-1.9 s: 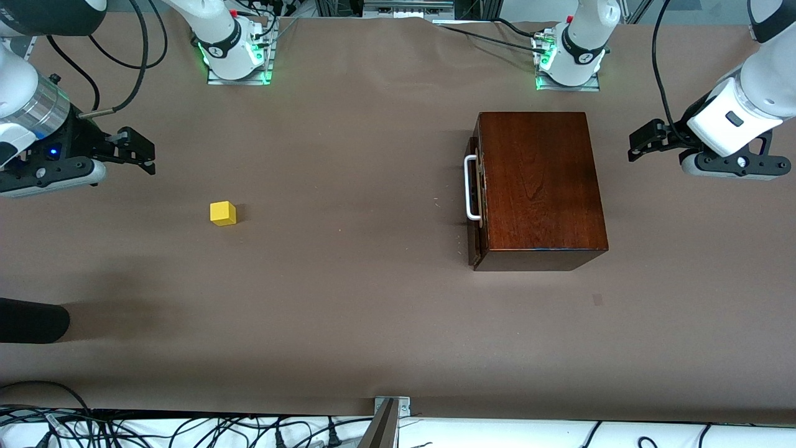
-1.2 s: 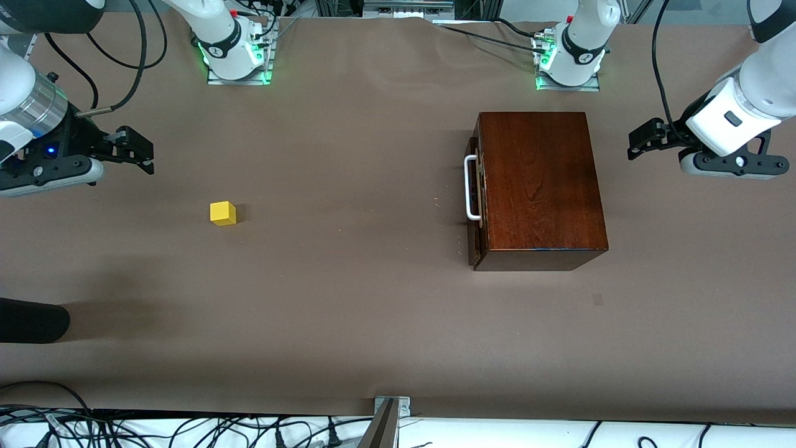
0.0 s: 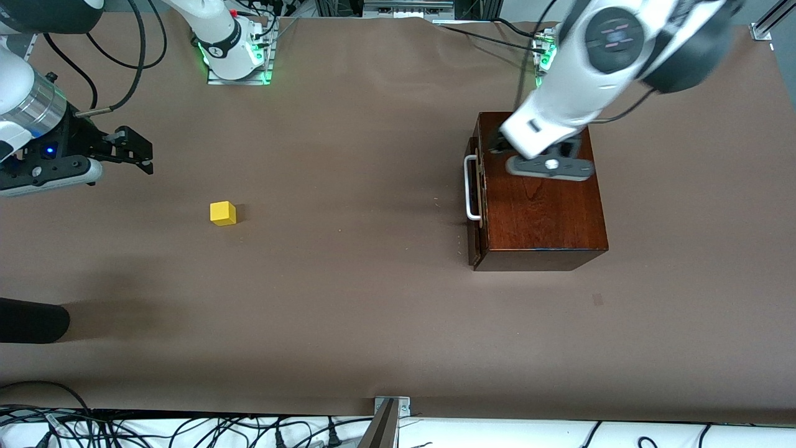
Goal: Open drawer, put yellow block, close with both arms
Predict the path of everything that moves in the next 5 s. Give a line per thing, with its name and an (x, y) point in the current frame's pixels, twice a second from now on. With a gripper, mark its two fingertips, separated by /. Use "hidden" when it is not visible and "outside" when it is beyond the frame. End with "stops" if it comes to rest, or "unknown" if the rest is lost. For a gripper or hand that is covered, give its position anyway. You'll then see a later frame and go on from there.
wooden drawer with white handle: (478, 189) (478, 189) (478, 189) (478, 189) (476, 189) (472, 189) (469, 189) (460, 189) stops
robot's left gripper: (499, 151)/(543, 156) (440, 166)/(479, 167) (444, 172)/(480, 172) (443, 177)/(478, 176) (438, 176)/(472, 175) (435, 178)/(469, 176) (416, 178)/(450, 177) (392, 179)/(425, 178) (384, 174)/(418, 173) (419, 149)/(459, 149) (513, 166)/(563, 166)
robot's right gripper: (96, 180)/(149, 171) (96, 180)/(148, 171) (96, 180)/(148, 171) (96, 180)/(149, 170) (96, 180)/(149, 170) (96, 180)/(149, 170) (96, 181)/(149, 171) (98, 183)/(150, 173) (114, 197)/(163, 188) (155, 226)/(195, 219) (180, 238)/(216, 232)

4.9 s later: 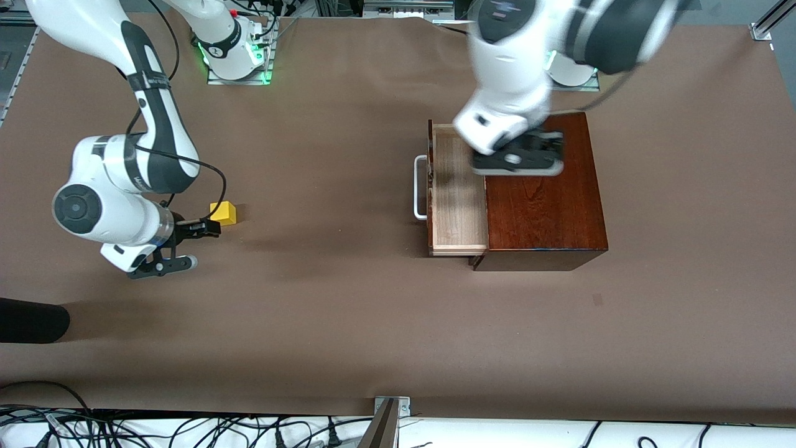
yellow block: (223, 213) (223, 213) (223, 213) (222, 213) (235, 217) hidden (393, 169) (445, 144) (449, 153) (449, 161) (448, 167)
robot's left gripper: (497, 163)/(546, 163) (587, 173)/(638, 172) (642, 173)/(690, 171) (633, 167)/(681, 167) (632, 167)/(681, 167) (630, 167)/(680, 167) (623, 165)/(673, 166) stops
robot's right gripper: (177, 240)/(214, 234) (192, 231)/(226, 225) (201, 220)/(233, 215) (209, 216)/(232, 213) (220, 224)/(239, 219) (261, 222)/(281, 210) (371, 181)/(384, 163) (447, 149)/(452, 131) (447, 164)/(449, 146) (451, 176)/(450, 158) (449, 178)/(447, 161)

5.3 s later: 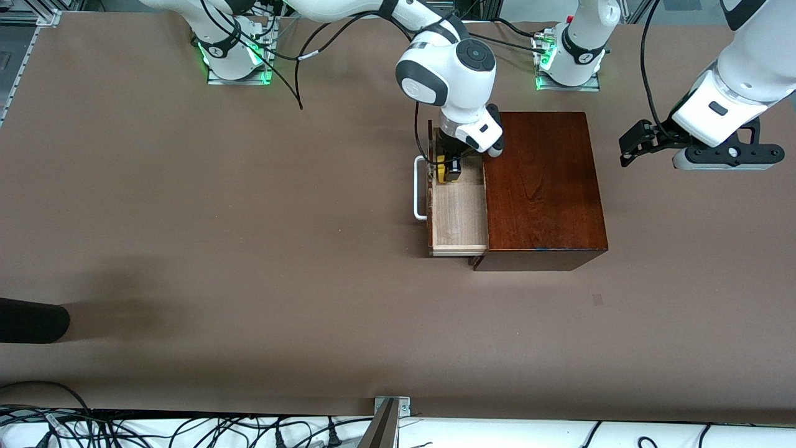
wooden drawer with white handle: (455, 189) (455, 189) (455, 189) (455, 189) (455, 189) (455, 189) (455, 189) (455, 189) (458, 189) (466, 189) (478, 189)
robot's left gripper: (626, 159)/(676, 160) (626, 158)/(676, 159) (626, 158)/(676, 159) (624, 157)/(674, 158) (611, 149)/(661, 152) (556, 106)/(596, 132) (456, 95)/(478, 133) (407, 140)/(408, 177) (405, 160)/(401, 193) (439, 164)/(437, 198) (465, 166)/(465, 202)
robot's right gripper: (447, 180)/(446, 163) (446, 182)/(444, 164) (451, 190)/(453, 160) (429, 205)/(442, 172) (309, 231)/(345, 194) (146, 166)/(197, 140) (84, 147)/(139, 130) (66, 146)/(124, 133) (83, 157)/(139, 148) stops

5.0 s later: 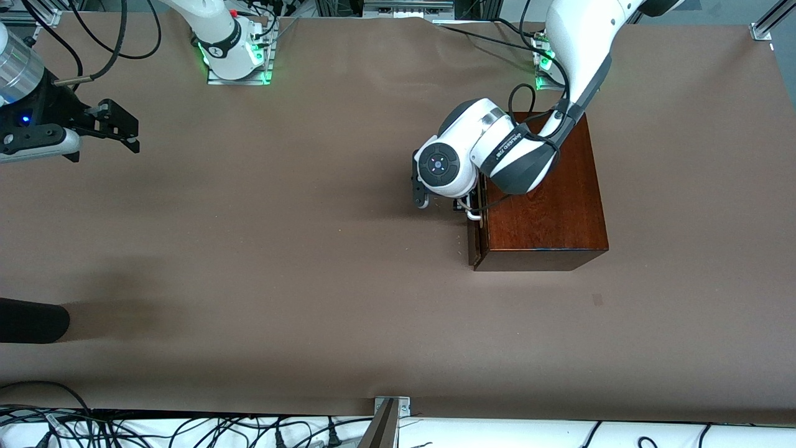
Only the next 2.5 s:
robot's left gripper: (465, 166)/(465, 202) (471, 168)/(472, 205) (539, 171)/(554, 214) (619, 194)/(654, 234) (649, 195)/(700, 206) (654, 179)/(703, 177)

